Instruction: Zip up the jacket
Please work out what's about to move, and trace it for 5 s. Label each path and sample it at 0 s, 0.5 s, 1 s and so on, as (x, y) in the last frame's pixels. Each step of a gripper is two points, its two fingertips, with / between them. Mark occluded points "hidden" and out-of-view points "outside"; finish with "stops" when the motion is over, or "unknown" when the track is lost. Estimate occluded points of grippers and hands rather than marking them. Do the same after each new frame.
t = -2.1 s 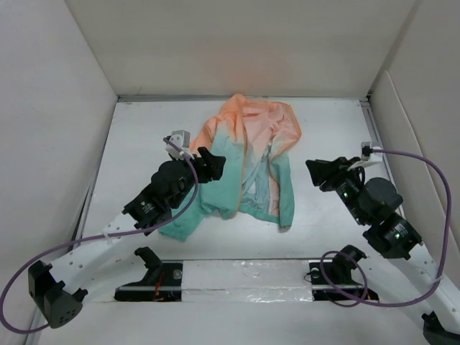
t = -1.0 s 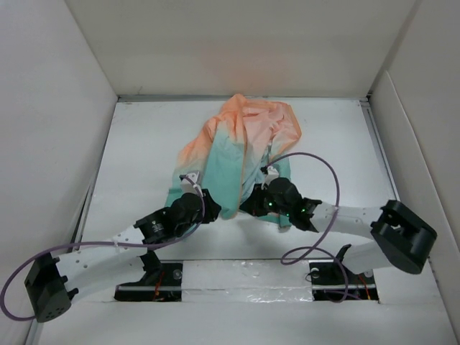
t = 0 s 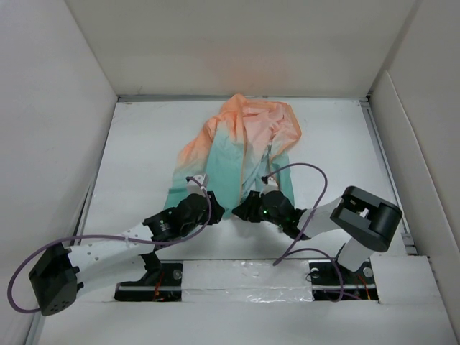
robot's left gripper: (216, 209)/(223, 209) (216, 208)/(223, 209) (216, 197)/(228, 198) (224, 187)/(234, 190) (223, 197)/(233, 200) (227, 197)/(235, 198) (226, 197)/(233, 198) (229, 194)/(234, 194) stops
robot's right gripper: (233, 210)/(238, 211) (231, 204)/(231, 204) (240, 180)/(240, 180) (234, 191)/(234, 191) (235, 191)/(235, 191) (234, 190)/(234, 190) (234, 189)/(234, 189) (234, 189)/(234, 189) (234, 188)/(234, 188) (233, 187)/(233, 187) (233, 184)/(233, 186)

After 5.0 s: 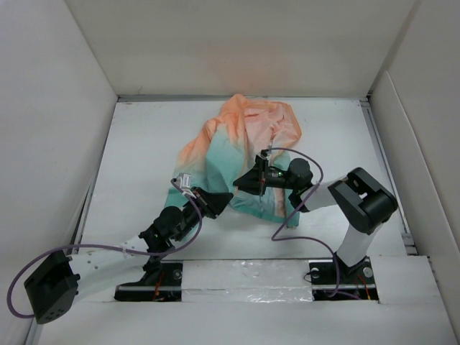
robot's right gripper: (233, 184)/(233, 186) (236, 172)/(235, 171) (235, 176)/(238, 175) (231, 184)/(233, 184) (232, 183)/(232, 183) (237, 182)/(237, 182) (236, 187)/(236, 187) (235, 186)/(235, 186) (235, 185)/(235, 185) (236, 183)/(238, 184) (278, 202)/(278, 202)

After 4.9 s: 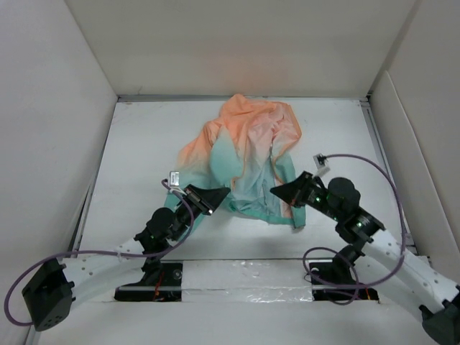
robot's left gripper: (227, 187)/(228, 187) (221, 181)/(222, 181) (206, 177)/(207, 177) (207, 179)/(208, 179) (198, 178)/(199, 178) (202, 179)/(203, 179) (202, 179)/(203, 179) (199, 179)/(201, 179) (198, 179)/(200, 179) (197, 176)/(199, 176) (201, 177)/(203, 177)
robot's right gripper: (270, 190)/(270, 190) (290, 226)/(294, 228) (287, 223)/(296, 229) (287, 224)/(296, 229) (298, 208)/(308, 214) (282, 198)/(287, 200) (276, 191)/(285, 193) (286, 189)/(298, 192) (285, 194)/(285, 194) (272, 177)/(272, 177) (288, 184)/(294, 186)

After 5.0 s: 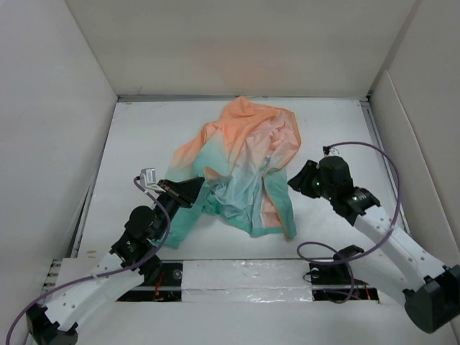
robot's left gripper: (201, 177)/(203, 177) (201, 176)/(203, 176) (195, 174)/(196, 174) (197, 174)/(198, 174) (195, 174)/(197, 174) (196, 174)/(197, 175) (206, 176)/(207, 176) (232, 175)/(233, 175) (234, 169)/(234, 169) (229, 157)/(230, 157) (226, 153)/(227, 154)
robot's right gripper: (288, 184)/(294, 186) (288, 227)/(296, 233) (286, 231)/(293, 238) (288, 232)/(293, 237) (286, 230)/(288, 232) (288, 229)/(288, 229) (288, 205)/(288, 205) (277, 179)/(277, 179) (263, 171)/(263, 171) (261, 169)/(261, 169) (245, 171)/(245, 171)

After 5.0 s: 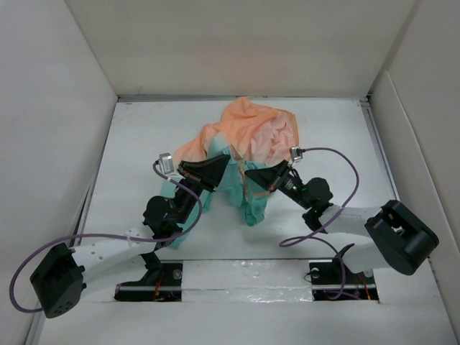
robot's right gripper: (245, 171)/(245, 171) (242, 161)/(242, 161) (238, 158)/(238, 158) (237, 156)/(237, 156) (238, 155)/(238, 155) stops

